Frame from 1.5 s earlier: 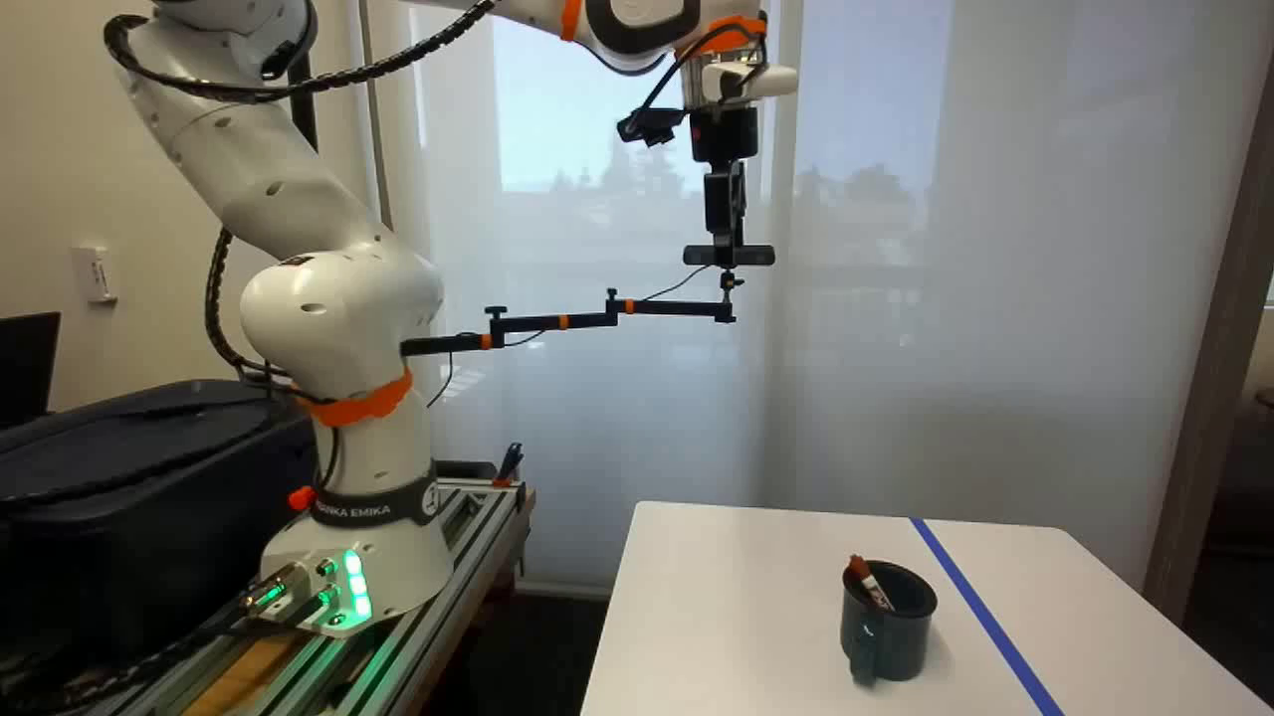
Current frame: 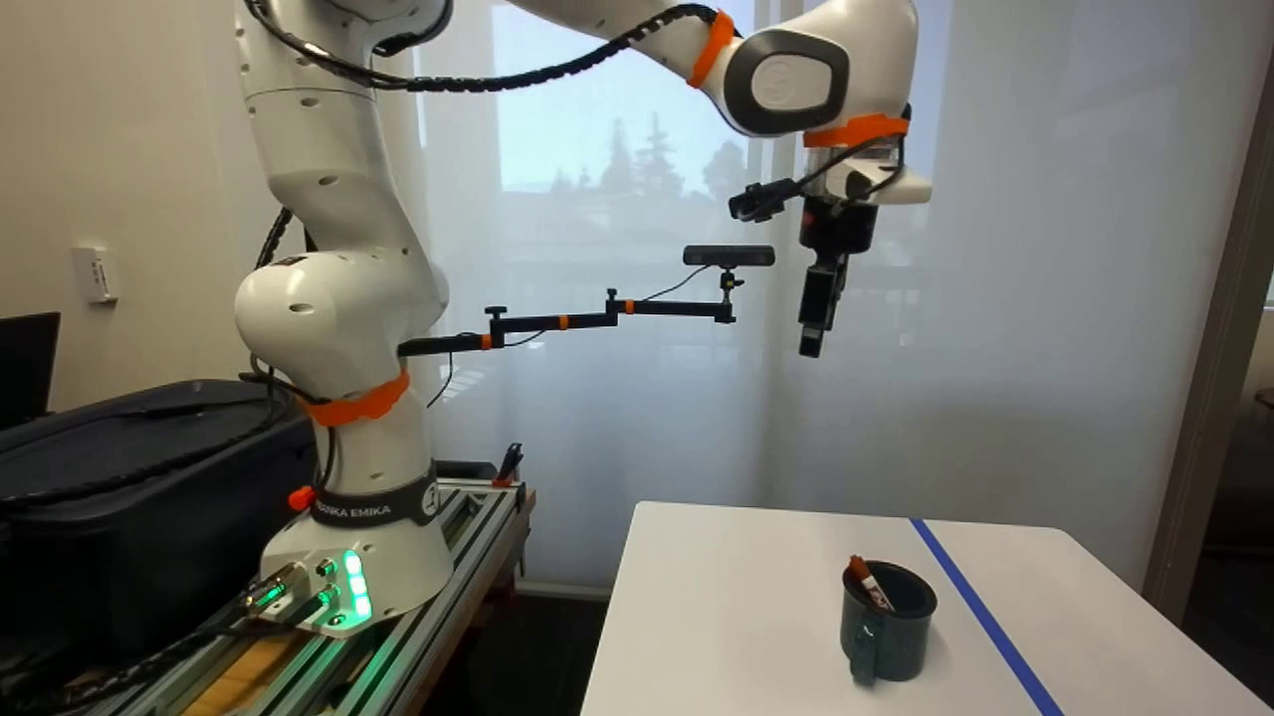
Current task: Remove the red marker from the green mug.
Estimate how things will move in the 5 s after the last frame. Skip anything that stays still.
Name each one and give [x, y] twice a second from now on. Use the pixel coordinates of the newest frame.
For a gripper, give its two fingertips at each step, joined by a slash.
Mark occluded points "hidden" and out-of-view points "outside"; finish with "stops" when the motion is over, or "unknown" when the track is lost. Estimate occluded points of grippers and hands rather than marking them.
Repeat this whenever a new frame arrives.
gripper: [811, 357]/[823, 333] [883, 415]/[898, 385] [900, 469]/[922, 438] [892, 504]/[919, 474] [887, 511]/[915, 483] [869, 536]/[899, 509] [868, 558]/[898, 531] [883, 596]/[914, 566] [887, 599]/[908, 576] [890, 592]/[903, 578] [896, 582]/[909, 567]

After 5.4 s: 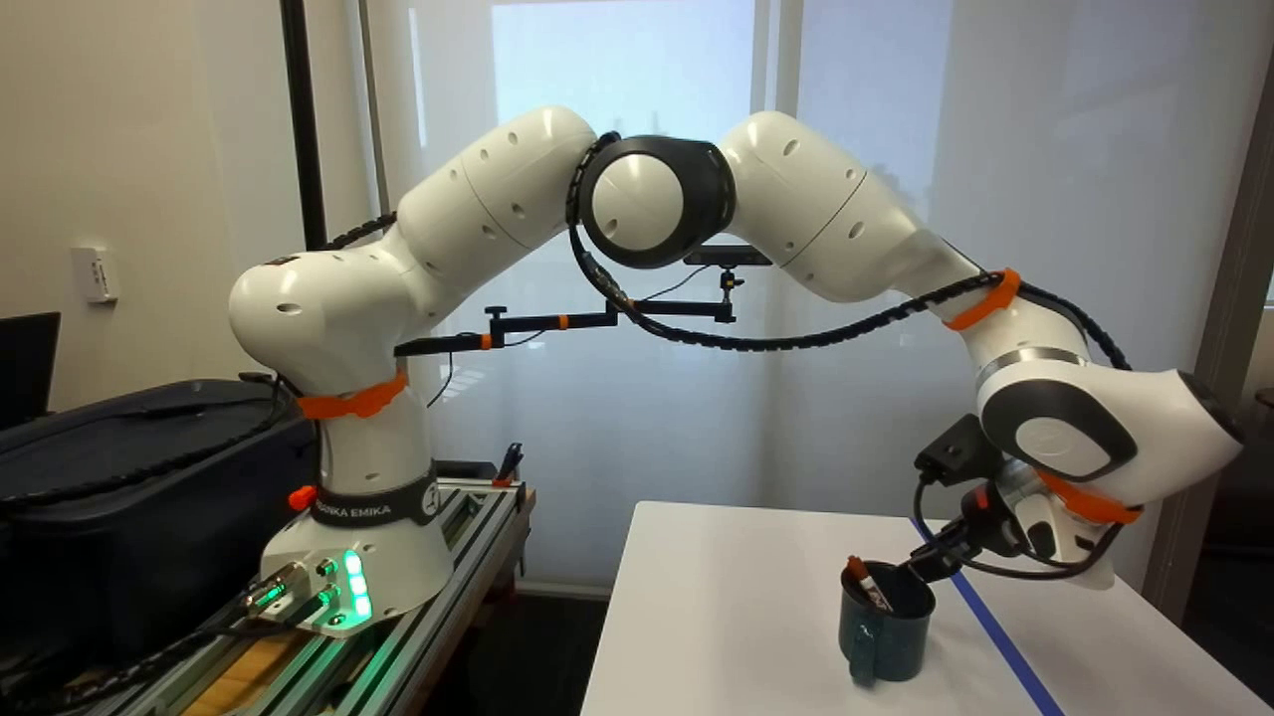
gripper: [901, 579]/[914, 565] [902, 589]/[916, 574] [893, 592]/[909, 576] [886, 595]/[901, 581] [889, 585]/[905, 569] [885, 566]/[899, 553] [856, 575]/[878, 560] [850, 580]/[863, 569] [845, 589]/[862, 573] stops

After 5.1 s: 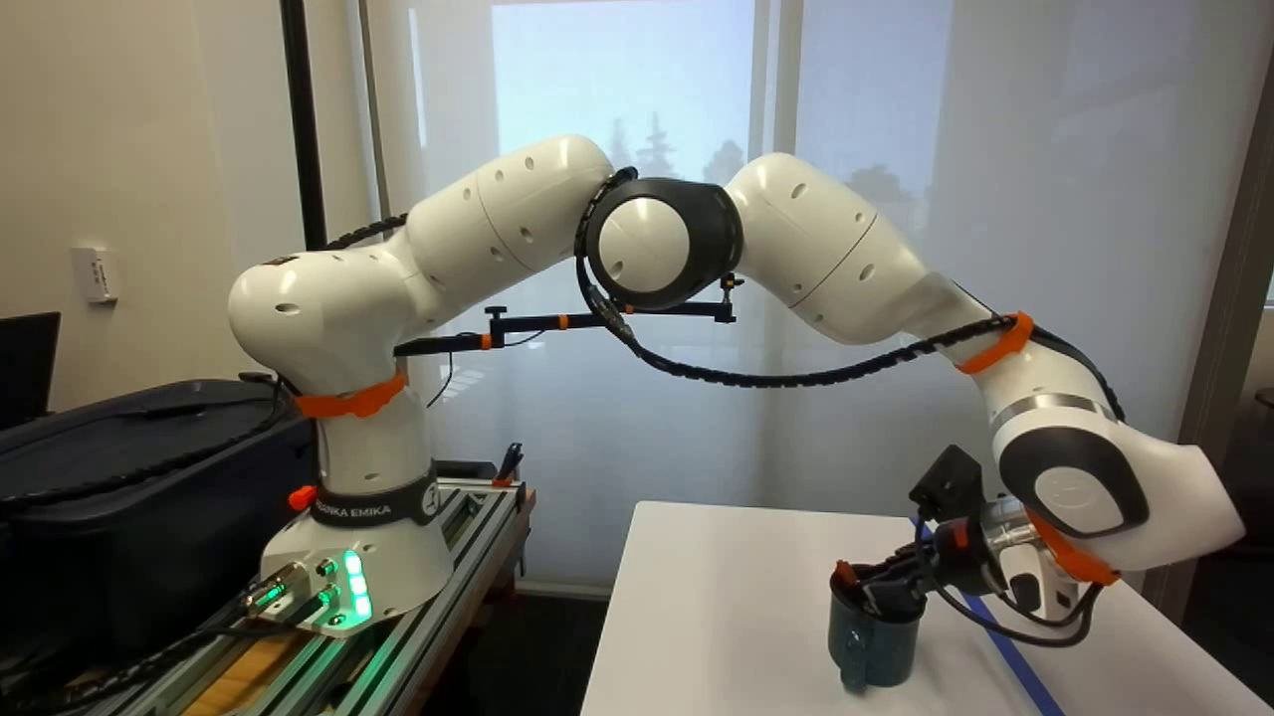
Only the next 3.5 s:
red marker: [868, 605] [875, 599] [893, 560] [908, 560] [935, 662] [945, 714] [963, 714] [981, 714]
gripper: [850, 599]/[862, 583] [856, 594]/[861, 587] [872, 554]/[877, 547] [885, 550]/[890, 544] [912, 660]/[919, 652] outside outside [894, 679]/[937, 640]

